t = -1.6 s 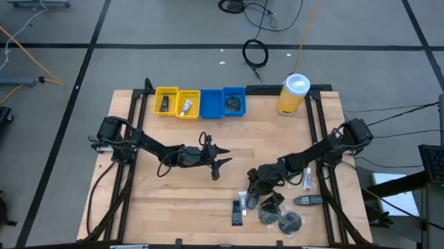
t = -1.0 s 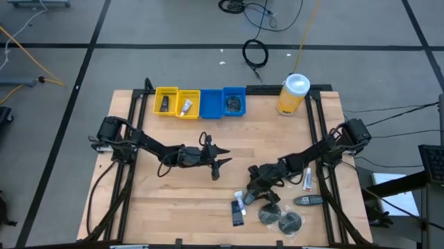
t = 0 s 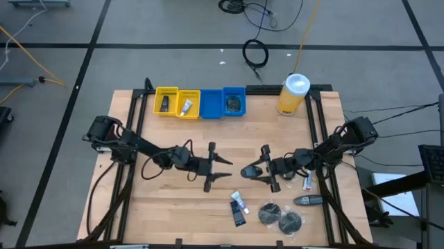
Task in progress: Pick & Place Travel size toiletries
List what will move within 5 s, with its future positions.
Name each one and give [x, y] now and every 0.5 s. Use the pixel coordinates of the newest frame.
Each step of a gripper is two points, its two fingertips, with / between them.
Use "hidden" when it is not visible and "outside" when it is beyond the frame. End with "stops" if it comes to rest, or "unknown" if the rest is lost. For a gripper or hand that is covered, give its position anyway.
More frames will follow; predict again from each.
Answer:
gray roll-on bottle: [251, 172] [251, 171] [250, 170] [248, 169] [248, 188] [249, 186] [249, 188] [250, 187] [249, 183] [243, 166] hidden
robot's left gripper: [234, 165]/[232, 174] [250, 159]/[247, 180] [252, 163]/[250, 177] [251, 162]/[250, 176] [239, 150]/[240, 159] [242, 167]/[241, 175] [251, 181]/[249, 193] [254, 179]/[252, 193] [253, 183]/[252, 191] [237, 150]/[241, 159] [215, 122]/[222, 128]
robot's right gripper: [250, 178]/[247, 167] [249, 177]/[247, 165] [249, 177]/[246, 165] [247, 178]/[244, 165] [248, 177]/[247, 162] [250, 180]/[249, 166] [262, 171]/[264, 157] stops

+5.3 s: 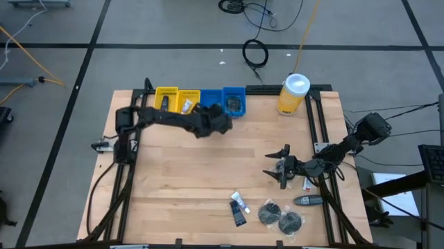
robot's left gripper: [211, 109]/[217, 113] [209, 96]/[216, 100] [208, 100]/[217, 105] [207, 94]/[217, 101] [228, 126]/[234, 135] [235, 176]/[236, 187] [236, 169]/[238, 178] [236, 167]/[238, 174] [234, 166]/[236, 172] [230, 180]/[231, 186] [227, 187]/[229, 192]
robot's right gripper: [263, 170]/[265, 156] [263, 170]/[265, 156] [263, 170]/[265, 156] [263, 170]/[265, 156] [264, 171]/[266, 157] [266, 183]/[264, 168] [267, 191]/[263, 177] [263, 215]/[256, 201] [241, 215]/[238, 200] [233, 218]/[236, 202] [233, 214]/[238, 200]

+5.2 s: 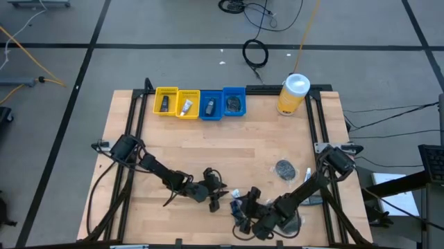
dark navy tube: [237, 212] [238, 211] [238, 210] [241, 201] [247, 170] [245, 149] [249, 139] [249, 138] [246, 138] [244, 137] [239, 136]
robot's left gripper: [228, 186]/[229, 192] [223, 181]/[224, 186] [218, 182]/[220, 187] [218, 188]/[219, 194] [239, 160]/[240, 166] [242, 140]/[242, 147] [242, 129]/[243, 146] [252, 131]/[252, 142] [253, 136]/[252, 140] [252, 139]/[252, 139] [237, 131]/[237, 131]
robot's right gripper: [232, 212]/[236, 198] [233, 208]/[236, 196] [232, 207]/[233, 201] [237, 207]/[238, 200] [240, 163]/[241, 157] [239, 149]/[241, 142] [243, 140]/[245, 133] [244, 138]/[246, 130] [244, 138]/[246, 131] [242, 139]/[244, 132] [251, 144]/[254, 128]

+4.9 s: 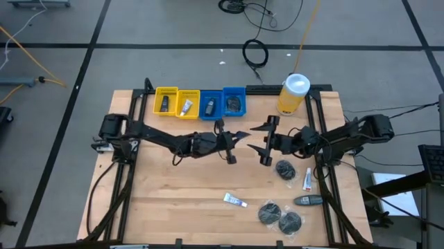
gray roll-on bottle: [210, 108] [210, 108] [210, 108] [210, 108] [210, 108] [219, 107] stops
dark navy tube: [239, 136] hidden hidden hidden hidden [173, 106] [173, 106] [173, 106] [173, 106] stops
robot's left gripper: [244, 135]/[244, 135] [181, 114]/[181, 114] [166, 104]/[166, 104] [164, 111]/[165, 111] [165, 106]/[170, 109] [179, 100]/[183, 104] [154, 97]/[156, 98] [150, 100]/[151, 100] [156, 99]/[156, 99] [158, 93]/[158, 93] [177, 100]/[177, 100]
robot's right gripper: [248, 144]/[251, 129] [255, 140]/[259, 124] [255, 140]/[259, 124] [255, 140]/[259, 124] [255, 140]/[258, 124] [252, 139]/[256, 123] [249, 118]/[256, 108] [252, 111]/[256, 107] [250, 112]/[254, 109] [251, 114]/[254, 111] [249, 123]/[250, 122]

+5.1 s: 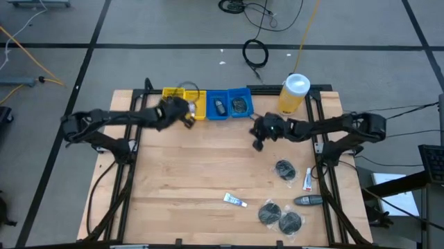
white and blue toothpaste tube: [235, 201] [235, 201] [235, 201] [235, 202] [234, 203] [239, 196] [245, 186] [244, 184] [232, 175] [220, 154] [222, 146]
robot's left gripper: [184, 106]/[185, 107] [210, 142]/[210, 142] [210, 143]/[210, 143] [210, 143]/[210, 143] [209, 143]/[209, 144] [209, 143]/[210, 144] [209, 143]/[209, 144] [209, 144]/[209, 145] [213, 150]/[213, 151] [214, 142]/[215, 156] [210, 132]/[214, 145]
robot's right gripper: [248, 132]/[249, 131] [252, 174]/[252, 173] [248, 200]/[246, 187] [240, 213]/[238, 199] [232, 212]/[233, 198] [237, 205]/[238, 191] [240, 196]/[245, 184] [246, 191]/[250, 182] [229, 179]/[230, 176] [220, 152]/[222, 149] [223, 148]/[224, 146]

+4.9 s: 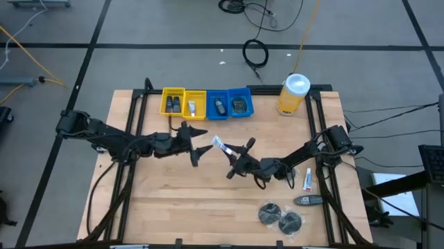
white and blue toothpaste tube: [222, 146] [221, 149] [220, 150] [213, 139] [198, 113] [191, 101] hidden hidden [197, 105] stops
robot's left gripper: [209, 131]/[214, 145] [218, 143]/[216, 156] [217, 149]/[217, 153] [215, 148]/[214, 149] [191, 103]/[191, 103] [192, 100]/[192, 101] [196, 100]/[198, 104] [193, 89]/[197, 94] [186, 96]/[187, 97] [218, 134]/[218, 135] [222, 167]/[222, 168]
robot's right gripper: [222, 147]/[224, 144] [221, 151]/[223, 148] [221, 151]/[223, 148] [227, 151]/[232, 144] [236, 167]/[241, 157] [234, 169]/[238, 159] [234, 169]/[238, 159] [234, 169]/[238, 159] [234, 169]/[238, 159] [248, 180]/[249, 169] [284, 182]/[288, 175]

